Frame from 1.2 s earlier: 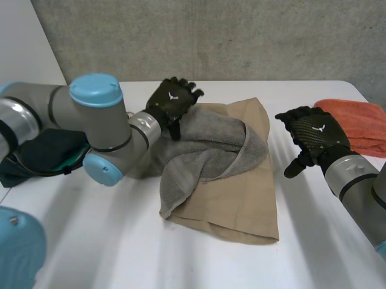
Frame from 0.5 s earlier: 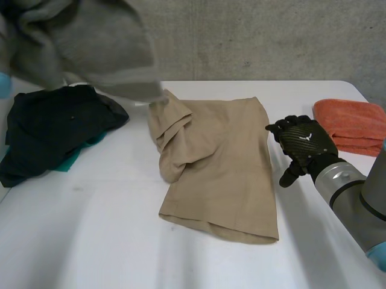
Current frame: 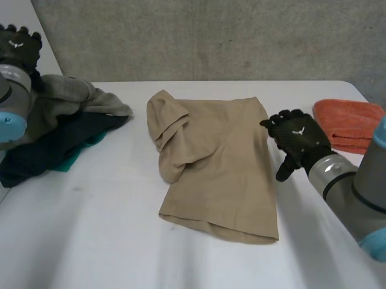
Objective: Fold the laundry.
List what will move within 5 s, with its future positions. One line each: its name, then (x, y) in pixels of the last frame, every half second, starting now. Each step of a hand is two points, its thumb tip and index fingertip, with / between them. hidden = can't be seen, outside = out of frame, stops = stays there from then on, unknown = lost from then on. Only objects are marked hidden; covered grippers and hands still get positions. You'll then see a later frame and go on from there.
gray towel: (59, 107) (57, 118) (55, 125) stops
khaki shorts: (217, 167) (217, 167) (215, 159) (208, 140) (166, 151) (169, 151) (171, 148) (176, 130) (189, 92) (196, 160) (196, 161)
left robot hand: (40, 89)/(37, 35) (149, 155)/(168, 107) (205, 174)/(231, 135) (180, 122)/(191, 96) (119, 130)/(132, 106) (122, 171)/(139, 132) (121, 180)/(138, 143) (119, 158)/(129, 140) outside (126, 84)/(126, 25) (135, 204)/(154, 150)
right robot hand: (279, 178)/(261, 123) (275, 156)/(256, 111) (273, 136)/(256, 105) (273, 120)/(265, 109) (230, 173)/(213, 143) (231, 185)/(216, 147) (238, 169)/(226, 136) (249, 131)/(239, 113) outside (278, 113)/(275, 66) (281, 180)/(259, 144)

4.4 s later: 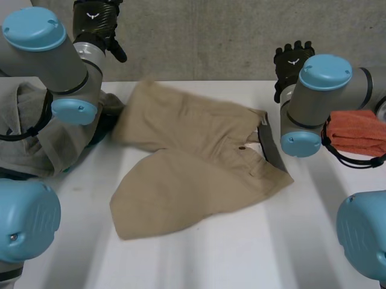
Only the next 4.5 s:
khaki shorts: (196, 160) (196, 161) (197, 157) (207, 169) (217, 152) (206, 83) (198, 107) (195, 140) (184, 129) (220, 191)
left robot hand: (124, 60)/(120, 0) (133, 180)/(149, 125) (137, 234)/(159, 193) (129, 225)/(149, 199) (118, 158)/(138, 137) (113, 36)/(121, 24) (118, 118)/(132, 99) (120, 177)/(138, 157) (119, 126)/(130, 108) (112, 246)/(134, 231)
right robot hand: (277, 100)/(278, 51) (280, 167)/(262, 128) (281, 196)/(258, 172) (293, 210)/(278, 200) (313, 177)/(298, 167) (294, 70)/(285, 55) (282, 131)/(267, 114) (285, 193)/(265, 172) (262, 173)/(253, 158) (317, 241)/(294, 223)

